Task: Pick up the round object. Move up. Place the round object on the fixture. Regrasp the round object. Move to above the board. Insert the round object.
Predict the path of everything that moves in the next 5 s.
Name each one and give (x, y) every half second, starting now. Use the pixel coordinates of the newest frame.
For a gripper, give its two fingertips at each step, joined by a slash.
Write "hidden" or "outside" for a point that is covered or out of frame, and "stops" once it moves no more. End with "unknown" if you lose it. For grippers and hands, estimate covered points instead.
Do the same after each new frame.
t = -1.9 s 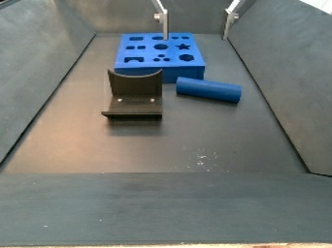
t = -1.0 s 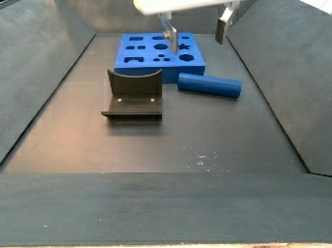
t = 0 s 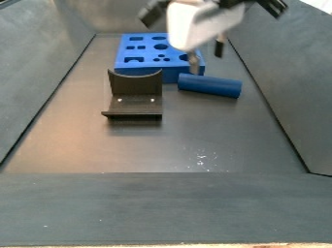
blue cylinder: (210, 85) (210, 85) (210, 85) (210, 85) (212, 82) (212, 79) (213, 76) (216, 62) (219, 48) (224, 27) (225, 11)
gripper: (200, 75)/(220, 61) (208, 89)/(225, 75) (214, 99)/(229, 84) (217, 99)/(232, 83) (221, 94)/(227, 87) (222, 94)/(228, 86) (222, 88)/(229, 81) (226, 72)/(233, 65) (228, 59)/(235, 53) (233, 40)/(241, 35) (235, 22)/(244, 18)

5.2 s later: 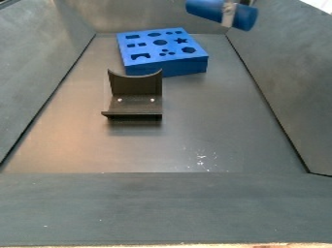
blue cylinder: (222, 12) (209, 14) (194, 17) (178, 20) (162, 21) (146, 23) (135, 32) (133, 54) hidden (132, 77) (132, 77)
gripper: (227, 24)/(238, 21) (204, 27)/(220, 26) (184, 30)/(202, 30) (166, 30)/(185, 31) (151, 33)/(172, 33) (134, 32)/(156, 32) (122, 37)/(143, 37) (125, 71)/(143, 71) (125, 96)/(142, 96) (110, 86)/(149, 85) (104, 57)/(148, 56)

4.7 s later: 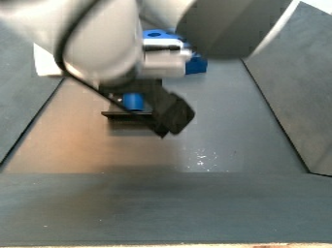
gripper: (108, 76)/(149, 76) (103, 48)/(147, 47) (101, 3)/(146, 1) outside outside outside outside outside outside (112, 18)/(154, 14) (116, 49)/(154, 46)

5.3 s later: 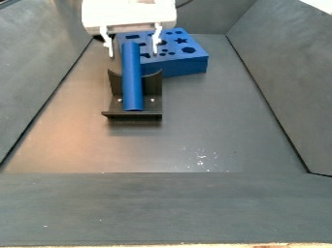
blue cylinder: (132, 77) (127, 67) (114, 43) (103, 17) (127, 3) (156, 1) hidden hidden (169, 2) (167, 8) (163, 16)
gripper: (117, 61)/(154, 58) (118, 50)/(136, 49) (103, 19)/(124, 19) outside outside outside outside outside outside outside outside

